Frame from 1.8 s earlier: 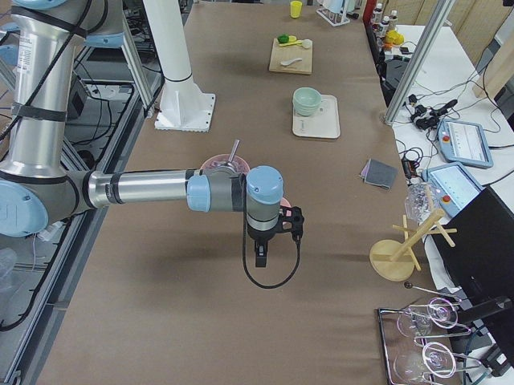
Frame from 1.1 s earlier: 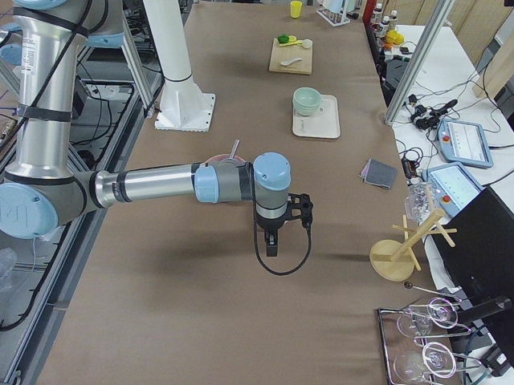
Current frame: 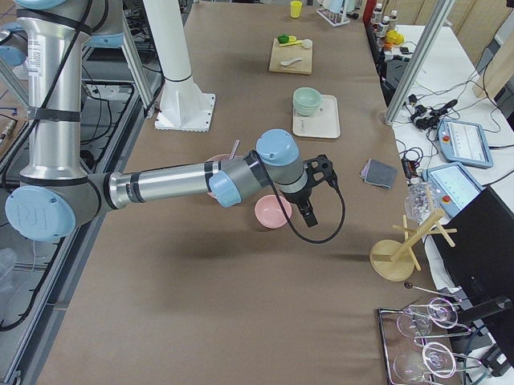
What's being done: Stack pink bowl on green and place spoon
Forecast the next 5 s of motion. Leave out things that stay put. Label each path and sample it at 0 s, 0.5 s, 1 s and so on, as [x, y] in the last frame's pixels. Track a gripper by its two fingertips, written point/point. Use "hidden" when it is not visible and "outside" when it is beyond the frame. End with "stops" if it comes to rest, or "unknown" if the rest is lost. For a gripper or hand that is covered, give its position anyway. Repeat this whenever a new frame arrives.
small pink bowl: [273, 211] [273, 211] [273, 211] [273, 211] [273, 211] [273, 212] [273, 208] [274, 204] stops
robot's left gripper: outside outside/[307, 2] [306, 11]/[306, 16] [305, 20]/[306, 25] stops
robot's right gripper: [302, 197]/[313, 222] [304, 193]/[309, 218] [311, 182]/[312, 205] [302, 199]/[300, 221] [282, 207]/[281, 223] [269, 217]/[268, 229] [265, 225]/[265, 231] [274, 224]/[273, 231] [276, 215]/[276, 223] [282, 204]/[282, 214] [281, 206]/[281, 215]

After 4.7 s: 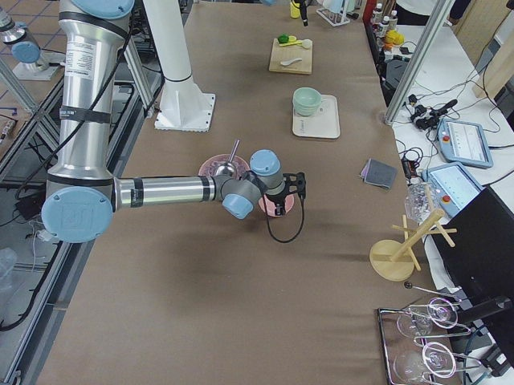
small pink bowl: [276, 201] [276, 201] [277, 200] [290, 182] [304, 164] [313, 131] [316, 99] [314, 90] [307, 92] stops
robot's right gripper: [283, 203]/[284, 212] [280, 207]/[280, 217] [279, 210]/[279, 220] [280, 213]/[280, 214] [297, 190]/[297, 191] [315, 139]/[315, 140] [313, 106]/[313, 106] [307, 97]/[306, 98] [302, 102]/[302, 103] stops

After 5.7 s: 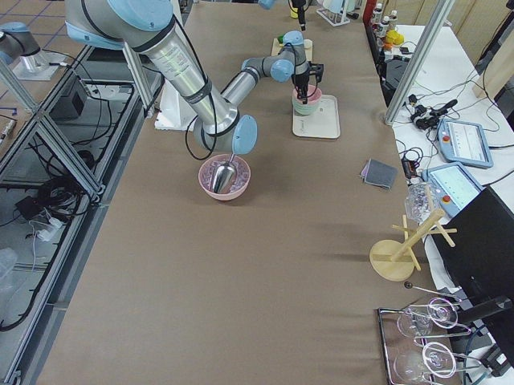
white spoon: hidden hidden hidden [290, 62] [290, 62] [291, 62] [293, 62] [295, 62] [304, 67] [313, 75] [316, 87]
robot's left gripper: [304, 25]/[304, 30] [304, 25]/[304, 30] [302, 32]/[303, 38] [296, 45]/[300, 52] [291, 53]/[296, 60] [290, 59]/[293, 63] [293, 63]/[293, 63] [297, 63]/[297, 64] [306, 68]/[307, 69] [320, 79]/[321, 79] [320, 89]/[321, 89]
robot's right gripper: [305, 103]/[305, 104] [308, 97]/[306, 106] [320, 102]/[320, 116] [330, 121]/[332, 137] [336, 157]/[341, 177] [333, 179]/[339, 200] [332, 181]/[338, 202] [328, 186]/[333, 208] [311, 207]/[313, 230] [304, 218]/[305, 241] [303, 221]/[302, 246]

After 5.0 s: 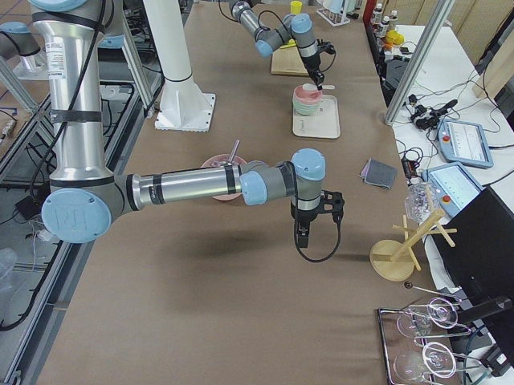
robot's left gripper: [320, 89]/[320, 90] [315, 94]/[315, 95] [311, 84]/[317, 91] [313, 50]/[314, 59] [317, 18]/[314, 28] [309, 7]/[307, 16] outside/[306, 7] outside/[296, 2] outside/[286, 0] outside outside
robot's right gripper: [303, 222]/[302, 246] [302, 222]/[301, 246] [299, 225]/[298, 249] [294, 230]/[293, 254] [284, 237]/[286, 263] [278, 240]/[278, 267] stops

